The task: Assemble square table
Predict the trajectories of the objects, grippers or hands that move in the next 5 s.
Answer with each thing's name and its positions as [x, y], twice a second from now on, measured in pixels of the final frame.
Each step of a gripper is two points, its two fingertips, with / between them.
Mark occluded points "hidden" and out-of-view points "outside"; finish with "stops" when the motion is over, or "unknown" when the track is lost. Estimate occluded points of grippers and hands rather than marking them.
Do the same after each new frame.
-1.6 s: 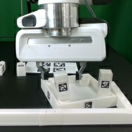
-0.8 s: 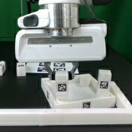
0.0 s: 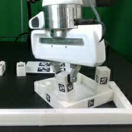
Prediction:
white tagged table leg: [66, 87] [67, 87] [67, 88] [67, 88] [67, 88] [67, 88] [67, 88] [68, 88] [70, 88] [71, 89] [71, 89]
gripper: [62, 80]/[71, 82] [64, 80]/[71, 83] [56, 80]/[77, 84] [53, 81]/[80, 82] [53, 83]/[80, 81] [57, 83]/[77, 81] [61, 82]/[74, 82] [65, 82]/[74, 84] [68, 81]/[74, 85] [63, 80]/[83, 85] [60, 82]/[88, 84]

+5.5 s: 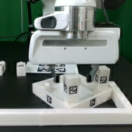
white square tabletop: [72, 91] [72, 91] [72, 91] [71, 91] stops
white tagged table leg: [71, 89] [73, 89] [72, 89] [73, 89] [73, 89] [73, 90] [73, 90] [73, 89] [74, 89] [76, 90] [76, 90]
white tagged table leg: [102, 79] [102, 79] [101, 78] [101, 78] [100, 78] [100, 78] [100, 78] [100, 78] [99, 77] stops
gripper: [60, 83]/[87, 82] [67, 83]/[79, 82] [68, 83]/[79, 84] [71, 82]/[79, 85] [69, 81]/[86, 87] [64, 82]/[91, 85] [62, 83]/[89, 82] [65, 84]/[85, 82] [69, 83]/[81, 83] [70, 82]/[82, 84] [72, 81]/[81, 84]

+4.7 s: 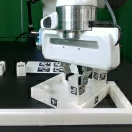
white tagged table leg: [77, 90] [76, 90] [76, 90] [76, 90] [76, 90] [76, 90] [75, 90] stops
gripper: [72, 82]/[81, 84] [69, 81]/[86, 86] [65, 82]/[93, 84] [65, 84]/[92, 82] [64, 85]/[85, 81] [70, 84]/[79, 82] [69, 83]/[81, 82] [72, 82]/[83, 84] [75, 81]/[84, 84] [72, 80]/[80, 85] [72, 63]/[91, 66]

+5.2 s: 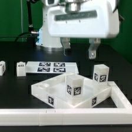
white square tabletop: [71, 90] [71, 90] [71, 90] [71, 90] [71, 90] [71, 90] [69, 89] [67, 88] [67, 86] [70, 85] [70, 85]
white tagged table leg: [74, 90] [74, 90] [74, 90] [74, 90] [74, 90] [77, 89] [79, 87] [82, 85] [88, 82] [95, 78] [98, 75]
white tagged table leg: [101, 78] [101, 78] [101, 78] [101, 78] [101, 78] [100, 76] [98, 74] [94, 71] [89, 68] [84, 65] [79, 64]
gripper: [68, 53]/[87, 54] [66, 53]/[85, 55] [54, 59]/[72, 60] [42, 71]/[59, 75] [42, 80]/[58, 85] [48, 82]/[53, 84] [49, 83]/[50, 83] [42, 81]/[44, 81] [42, 82]/[44, 82] [44, 87]/[47, 87] [48, 88]/[51, 88]

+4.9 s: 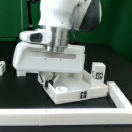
white square tabletop: [70, 85] [69, 86] [68, 87] [64, 87] [67, 92] [75, 95] [85, 93] [83, 95] stops
white tagged table leg: [98, 75] [97, 74] [95, 72] [88, 70] [85, 72] [91, 75] [100, 74] stops
white tagged table leg: [79, 64] hidden hidden hidden [48, 70] [53, 73] [63, 72] stops
gripper: [46, 87]/[48, 87] [50, 91]/[52, 91] [58, 93]/[59, 93] [60, 95]/[61, 95] [71, 105]/[70, 104] [82, 108]/[81, 107] [92, 107]/[92, 106] [87, 92]/[87, 86] [51, 56]/[53, 51] [20, 41]/[27, 39] [19, 43]/[28, 40]

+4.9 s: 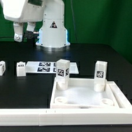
gripper: [20, 42]/[28, 39] [14, 53]/[29, 50] [13, 52]/[34, 51] [9, 55]/[30, 54] [8, 62]/[28, 60] [11, 64]/[31, 61] [11, 65]/[31, 63] [9, 68]/[29, 67] [10, 71]/[29, 69] [11, 73]/[30, 71] [16, 72]/[25, 72]

